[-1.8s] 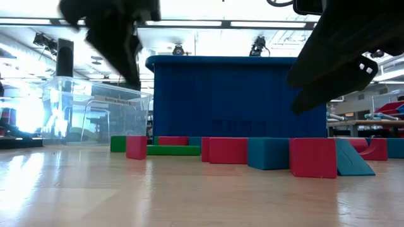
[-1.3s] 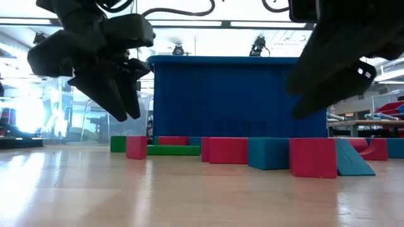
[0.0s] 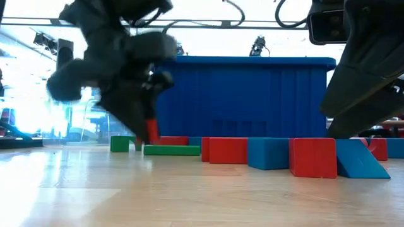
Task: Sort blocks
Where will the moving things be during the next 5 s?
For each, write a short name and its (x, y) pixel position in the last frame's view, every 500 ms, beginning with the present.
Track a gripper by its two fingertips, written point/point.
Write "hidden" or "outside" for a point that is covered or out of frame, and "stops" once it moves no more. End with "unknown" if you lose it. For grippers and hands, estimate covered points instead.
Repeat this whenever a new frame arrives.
small red block: (148, 131) (168, 96) (188, 62) hidden hidden hidden hidden hidden hidden hidden hidden
large blue bin: (241, 102) (241, 102) (241, 102) (241, 102) (241, 102) (241, 102) (242, 102) (244, 103) (242, 96) (241, 90) (242, 99)
robot's left gripper: (156, 137)/(148, 140) (217, 32)/(217, 31) (206, 43)/(210, 43) (185, 59)/(193, 59) (191, 32)/(197, 29) (188, 12)/(186, 7) (177, 74)/(167, 78) (191, 105)/(184, 115) (197, 83)/(192, 93) (189, 99)/(185, 107) (183, 120)/(180, 124)
robot's right gripper: (327, 111)/(331, 140) (327, 110)/(330, 138) (325, 107)/(329, 136) (318, 109)/(323, 136) stops

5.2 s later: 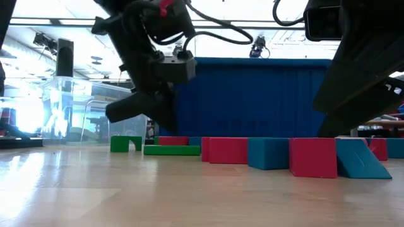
red rectangular block: (173, 144) (173, 142) (174, 144) (174, 144) (176, 144) (188, 120) (197, 94) (201, 76) (204, 57) hidden hidden
robot's left gripper: (176, 132)/(175, 133) (156, 139)/(155, 139) (179, 123)/(177, 126) (174, 137)/(171, 145) (173, 146)/(170, 151) (177, 132)/(174, 137) (216, 61)/(216, 62) (229, 38)/(232, 37) (214, 47)/(219, 46) (194, 65)/(202, 65) (200, 13)/(209, 9)
robot's right gripper: (318, 107)/(322, 136) (318, 107)/(322, 136) (322, 106)/(325, 136) (326, 104)/(328, 135) (326, 104)/(328, 135) (326, 105)/(328, 135) (327, 104)/(329, 135) (332, 102)/(332, 134) (338, 102)/(339, 134) (335, 105)/(338, 135) (332, 104)/(333, 133)

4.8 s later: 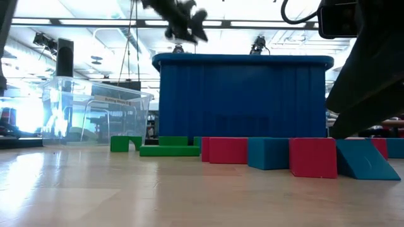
long red block: (246, 151) (246, 151) (246, 151) (246, 151) (246, 151) (247, 152) (248, 121) (244, 52) (231, 13) (212, 29) hidden
red cube: (215, 149) (215, 149) (215, 149) (209, 149) (200, 148) (189, 149) stops
thick red block: (313, 158) (313, 158) (313, 158) (313, 158) (313, 158) (313, 158) (328, 161) (332, 162) stops
robot's left gripper: (197, 42)/(207, 40) outside (213, 20)/outside (247, 108)/(247, 106) (234, 136)/(233, 137) (231, 162)/(231, 166) (226, 133)/(225, 135) (228, 63)/(228, 64) (227, 5)/(229, 4) (207, 36)/(209, 36) (194, 58)/(198, 59)
robot's right gripper: (333, 106)/(335, 135) (332, 91)/(325, 125) (309, 93)/(305, 125) (298, 28)/(299, 65) (297, 0)/(303, 33) (286, 10)/(296, 39) outside/(303, 31) outside/(326, 8) outside/(317, 32) (313, 9)/(312, 47) (312, 19)/(313, 56)

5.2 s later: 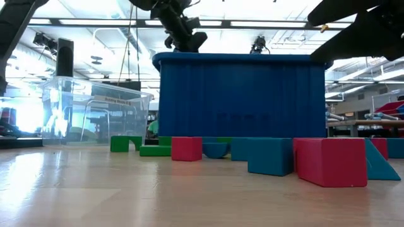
red cube: (186, 149) (186, 149) (186, 149) (186, 149) (186, 146) (185, 143) (184, 108) (206, 26) (200, 34) hidden hidden
robot's left gripper: (195, 57)/(200, 57) (213, 19)/(215, 17) outside (211, 58)/(200, 49) (197, 130)/(181, 134) (196, 149)/(185, 155) (185, 111)/(176, 113) (212, 20)/(214, 18) (196, 45)/(201, 45) (187, 63)/(197, 62) (193, 8)/(200, 3)
robot's right gripper: (312, 20)/(313, 56) (312, 20)/(313, 56) (300, 14)/(302, 49) (301, 14)/(302, 49) (301, 13)/(302, 49) (301, 13)/(302, 49) (302, 13)/(303, 49) (304, 12)/(304, 48) (304, 15)/(304, 51) (302, 21)/(303, 55) outside/(294, 33)

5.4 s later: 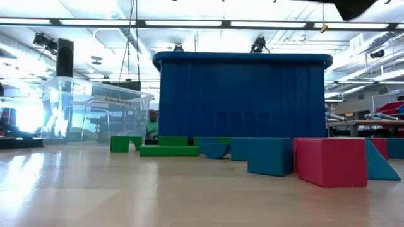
red block: (308, 151) (308, 151) (308, 151) hidden hidden hidden (275, 114) (242, 40) (225, 24) hidden hidden
robot's left gripper: outside (174, 11)/outside (175, 10)/outside (178, 5)/outside (178, 4)/outside (178, 4)/outside (179, 3)/outside outside outside stops
robot's right gripper: outside (341, 98)/(301, 96) (320, 146)/(291, 140) (298, 148)/(277, 144) (286, 145)/(264, 141) (278, 163)/(264, 158) (268, 139)/(257, 137) (230, 47)/(224, 52) (206, 10)/(210, 13) (225, 59)/(229, 59) (222, 50)/(233, 50)

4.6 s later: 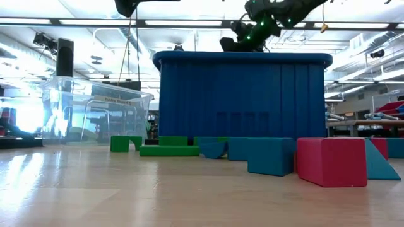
thick red block: (332, 162) (332, 162) (332, 162) (332, 162) (332, 162) (332, 162) (332, 162) (321, 162) (310, 162) stops
teal cube: (271, 156) (271, 156) (271, 156) (271, 156) (271, 156) (271, 156) (271, 156) (270, 156) (264, 157) (252, 158) (247, 159)
robot's right gripper: (226, 61)/(231, 61) (220, 42)/(231, 42) (214, 2)/(218, 12) outside/(227, 6) (263, 5)/(233, 35) (313, 67)/(267, 84) (374, 83)/(309, 100) (351, 138)/(298, 133) (320, 153)/(294, 147) (312, 171)/(307, 170) (308, 89)/(307, 89)

